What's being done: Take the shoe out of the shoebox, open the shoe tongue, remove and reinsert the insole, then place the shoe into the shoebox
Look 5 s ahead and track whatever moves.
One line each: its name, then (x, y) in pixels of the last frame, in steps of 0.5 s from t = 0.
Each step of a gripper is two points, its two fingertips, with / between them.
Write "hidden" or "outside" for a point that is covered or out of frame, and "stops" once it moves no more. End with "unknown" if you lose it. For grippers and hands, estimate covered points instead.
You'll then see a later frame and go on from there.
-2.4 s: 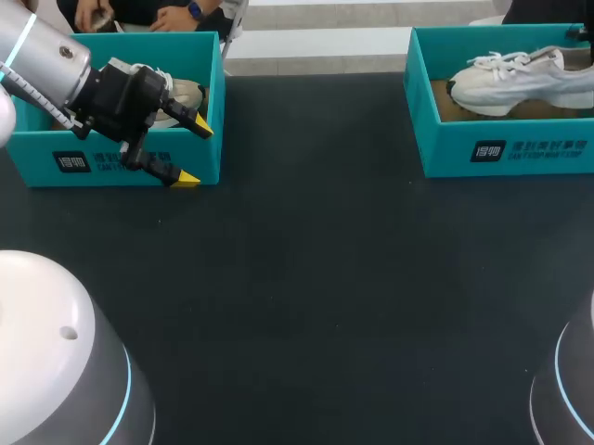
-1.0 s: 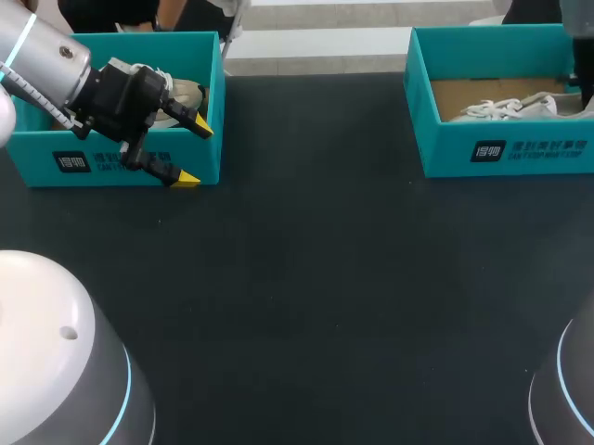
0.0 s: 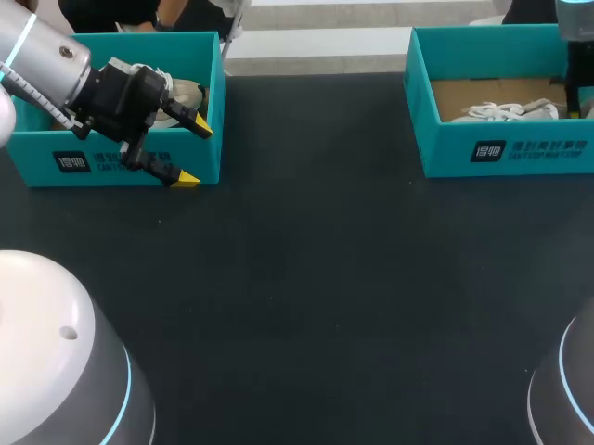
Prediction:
robot's left gripper: (208, 142)/(198, 184) (208, 142)/(198, 184) (208, 142)/(197, 184) (208, 142)/(198, 184) (188, 128)/(170, 171) (182, 109)/(157, 147) (153, 91)/(117, 127) (122, 66)/(76, 88) (122, 75)/(73, 74) (125, 65)/(78, 57) (98, 60)/(54, 55)
robot's right gripper: (579, 126)/outside (584, 111)/outside (587, 83)/outside stops

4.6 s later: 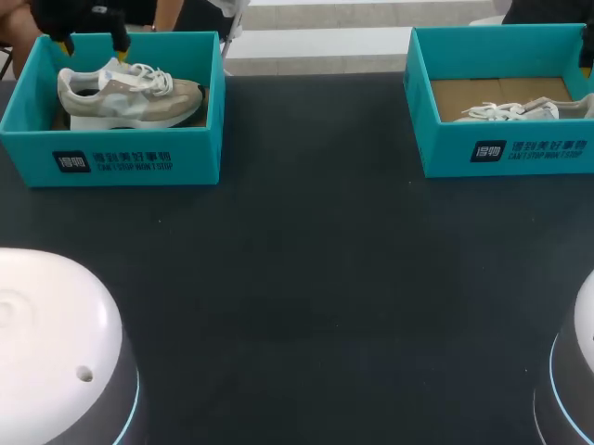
beige sneaker: (128, 97) (128, 97) (128, 97) (128, 97) (128, 97) (128, 97) (128, 97) (127, 97) (119, 85) (99, 42) (95, 26)
robot's left gripper: (120, 64)/(74, 57) (97, 59)/(53, 55) (92, 64)/(49, 61) (95, 62)/(52, 59) (90, 72)/(48, 68) (74, 78)/(53, 76) (70, 87)/(53, 85) (67, 93)/(58, 92) (54, 78)/(48, 77) (27, 26)/(21, 25) (17, 9)/(11, 8)

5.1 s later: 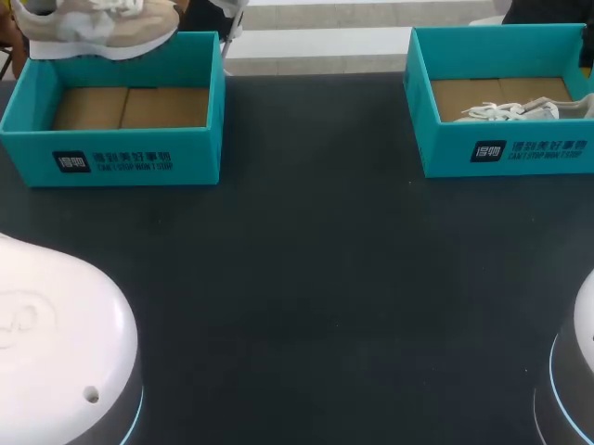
beige sneaker: (95, 23) (97, 13) (128, 22) (156, 46) (157, 53) (205, 84) (264, 121) (323, 159) (339, 218) (329, 258) (319, 273)
robot's left gripper: (17, 10)/(11, 9) (19, 3)/(12, 2) (48, 5)/(41, 4) (69, 32)/(62, 31) (68, 35)/(61, 34) (97, 70)/(89, 68) (158, 107)/(151, 106) (226, 147)/(218, 146) (249, 192)/(243, 190) (246, 240)/(240, 238) (240, 264)/(234, 263)

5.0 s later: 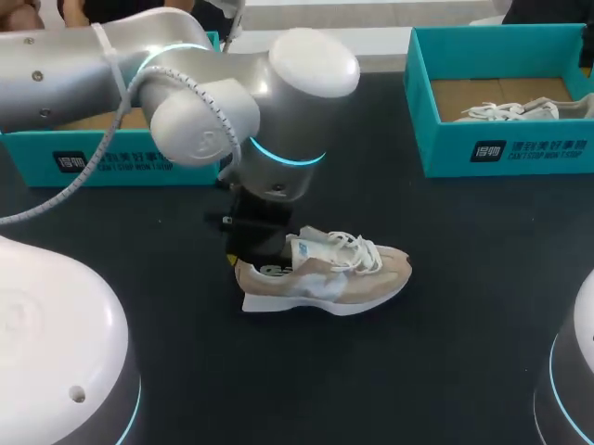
robot's left gripper: (240, 264)/(234, 263) (253, 273)/(227, 268) (266, 247)/(210, 249) (218, 229)/(161, 239) (191, 220)/(136, 242) (161, 215)/(119, 252) (129, 224)/(104, 267) (114, 235)/(101, 279) (111, 250)/(103, 295) (111, 250)/(103, 295) (131, 248)/(126, 293)

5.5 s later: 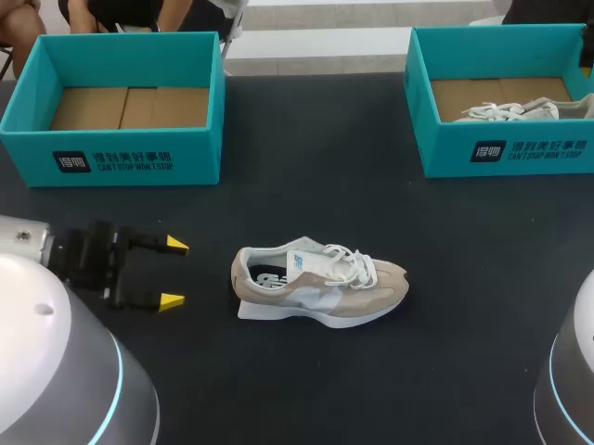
robot's left gripper: (183, 256)/(180, 299) (222, 264)/(220, 308) (234, 266)/(236, 310) (245, 267)/(248, 309) (253, 271)/(258, 311) stops
robot's right gripper: (589, 79)/outside (589, 79)/outside (589, 79)/outside (589, 79)/outside (589, 79)/outside (589, 79)/outside (589, 79)/outside (520, 93)/(575, 98) (417, 135)/(470, 142) (347, 176)/(401, 180) (296, 200)/(350, 201)

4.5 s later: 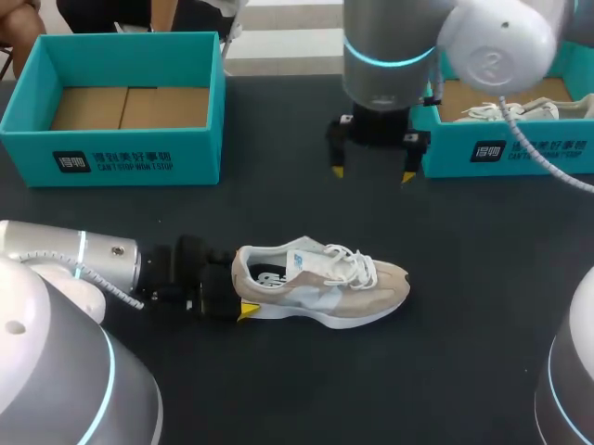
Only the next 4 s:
robot's right gripper: (347, 176)/(401, 180) (296, 200)/(350, 201) (295, 200)/(349, 201) (297, 232)/(351, 233) (278, 256)/(332, 252) (264, 269)/(315, 259) (276, 279)/(323, 264) (288, 281)/(334, 265) (306, 270)/(337, 259)

